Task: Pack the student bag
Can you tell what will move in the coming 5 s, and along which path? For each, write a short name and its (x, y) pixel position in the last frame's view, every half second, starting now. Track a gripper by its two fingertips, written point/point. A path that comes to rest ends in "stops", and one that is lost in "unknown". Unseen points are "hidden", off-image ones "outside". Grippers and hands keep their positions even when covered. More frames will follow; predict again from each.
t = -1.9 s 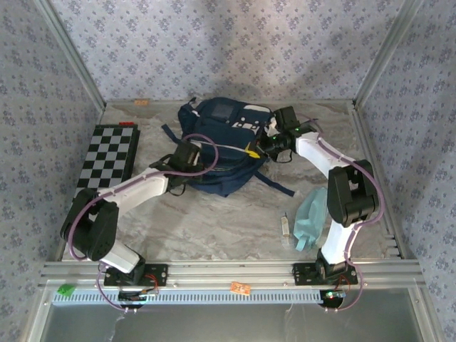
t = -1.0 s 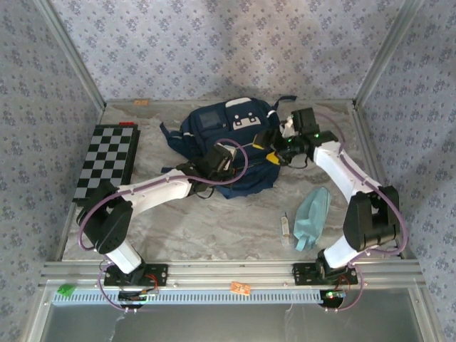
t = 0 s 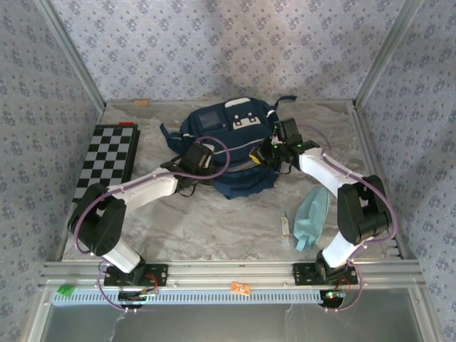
navy blue backpack: (227, 145) (228, 145) (228, 145) (227, 145) (226, 145) (226, 146) (226, 146) (226, 146) (225, 144) (230, 153) (233, 158)
light teal pencil pouch: (311, 217) (311, 217) (311, 218) (311, 218) (310, 217) (306, 207) (303, 197) (301, 197) (299, 189) (267, 173) (252, 167)
robot's left gripper: (208, 172)/(208, 172) (201, 159)/(201, 159) (189, 166)/(196, 166) (201, 173)/(213, 175) (211, 179)/(222, 182) (215, 162)/(228, 169) (228, 152)/(241, 165) (235, 154)/(242, 163) (241, 153)/(241, 153) (243, 131)/(243, 131) (243, 130)/(244, 130)
robot's right gripper: (253, 155)/(253, 156) (250, 156)/(251, 156) (261, 160)/(276, 169) (303, 199)/(327, 214) (308, 214)/(320, 222) (314, 209)/(315, 210) (309, 200)/(310, 200) (307, 199)/(307, 199) (306, 193)/(307, 193) (276, 176)/(277, 176) (249, 156)/(256, 158)

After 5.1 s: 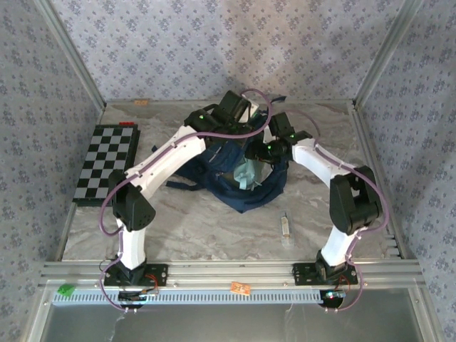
light teal pencil pouch: (250, 166) (249, 161) (247, 155) hidden hidden hidden hidden hidden hidden hidden hidden
robot's left gripper: (243, 131)/(243, 131) (243, 133)/(243, 133) (240, 133)/(240, 133) (248, 137)/(248, 137) (247, 141)/(258, 141) (207, 179)/(216, 172) (214, 180)/(219, 173) (217, 179)/(221, 172) (216, 172)/(220, 165) (222, 168)/(226, 162) (226, 162)/(226, 162)
robot's right gripper: (247, 155)/(258, 158) (247, 181)/(252, 181) (239, 158)/(246, 158) (274, 161)/(287, 165) (285, 169)/(298, 175) (264, 184)/(279, 188) (264, 183)/(279, 188) (265, 182)/(280, 187) (267, 180)/(282, 186) (267, 180)/(281, 186) (262, 182)/(279, 186)

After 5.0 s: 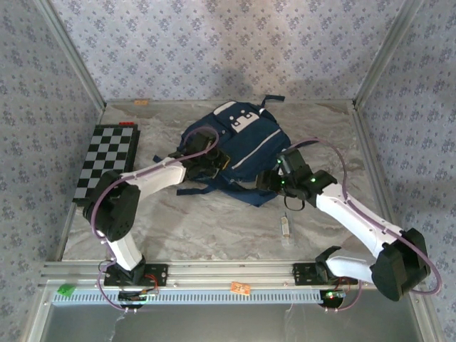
robot's left gripper: (226, 161)/(226, 161) (228, 152)/(228, 152) (230, 151)/(230, 151) (234, 152)/(234, 152) (233, 153)/(233, 153) (232, 152)/(232, 152) (232, 151)/(232, 151) (231, 150)/(231, 150) (231, 151)/(231, 151) (225, 155)/(225, 155) (215, 176)/(222, 167)
robot's right gripper: (260, 182)/(278, 186) (232, 182)/(247, 183) (237, 172)/(250, 174) (251, 173)/(259, 174) (241, 179)/(251, 180) (239, 175)/(246, 176) (239, 176)/(244, 176) (239, 174)/(243, 174) (245, 175)/(245, 175) (260, 181)/(260, 181) (254, 185)/(255, 185)

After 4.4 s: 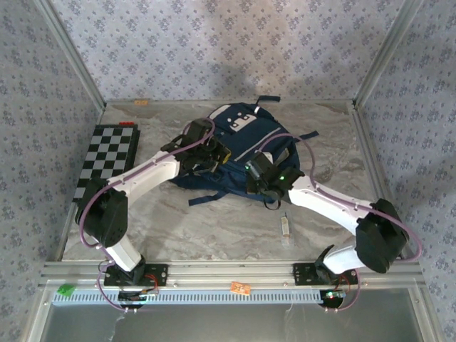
navy blue backpack: (240, 152) (239, 152) (238, 152) (236, 152) (233, 152) (232, 152) (232, 152) (232, 152) (228, 151) (224, 149) (221, 147)
robot's left gripper: (227, 155)/(227, 155) (222, 163)/(228, 155) (227, 184)/(233, 174) (234, 175)/(234, 175) (220, 171)/(220, 171) (190, 153)/(192, 151) (202, 183)/(207, 173) (209, 178)/(211, 174) (185, 160)/(185, 160) (178, 167)/(184, 158) (199, 171)/(200, 167)
robot's right gripper: (255, 182)/(255, 182) (255, 183)/(255, 183) (254, 186)/(254, 186) (256, 185)/(256, 185) (270, 181)/(270, 181) (234, 187)/(234, 187) (233, 188)/(233, 188) (232, 188)/(233, 188) (250, 183)/(251, 183) (232, 182)/(232, 182) (229, 181)/(234, 179)

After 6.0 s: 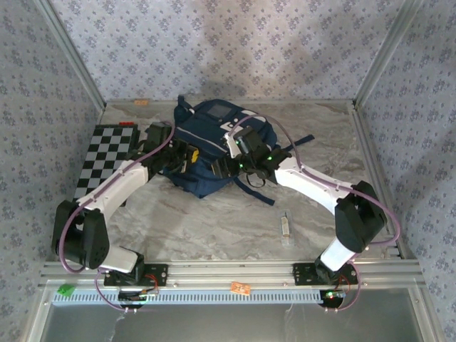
navy blue backpack: (217, 146) (215, 146) (214, 146) (212, 146) (209, 147) (205, 148) stops
robot's left gripper: (196, 154)/(196, 153) (194, 151)/(194, 151) (193, 150)/(193, 150) (194, 150)/(194, 150) (186, 152)/(186, 152) (180, 154)/(180, 154) (180, 154)/(181, 154) (181, 156)/(181, 156) stops
robot's right gripper: (216, 167)/(229, 162) (217, 169)/(228, 165) (212, 167)/(219, 165) (220, 162)/(221, 162) (241, 156)/(241, 156) (232, 165)/(235, 164) (225, 157)/(233, 155) (231, 150)/(241, 150) (218, 139)/(229, 140) (230, 159)/(242, 158) (226, 160)/(237, 158)

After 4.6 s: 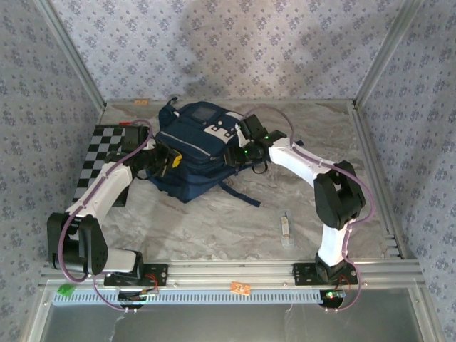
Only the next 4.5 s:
robot's left gripper: (180, 159)/(180, 158) (180, 159)/(180, 159) (180, 159)/(180, 159) (180, 159)/(180, 159) (180, 159)/(180, 159) (179, 159)/(179, 159) (179, 160)/(179, 160) (178, 160)/(179, 160) (178, 162)/(178, 162) (169, 163)/(179, 153)
robot's right gripper: (230, 160)/(242, 159) (225, 158)/(237, 156) (227, 164)/(239, 161) (226, 159)/(237, 157) (234, 151)/(245, 149) (219, 144)/(230, 144) (214, 143)/(224, 144) (215, 146)/(227, 146) (218, 147)/(218, 147) (222, 149)/(222, 149)

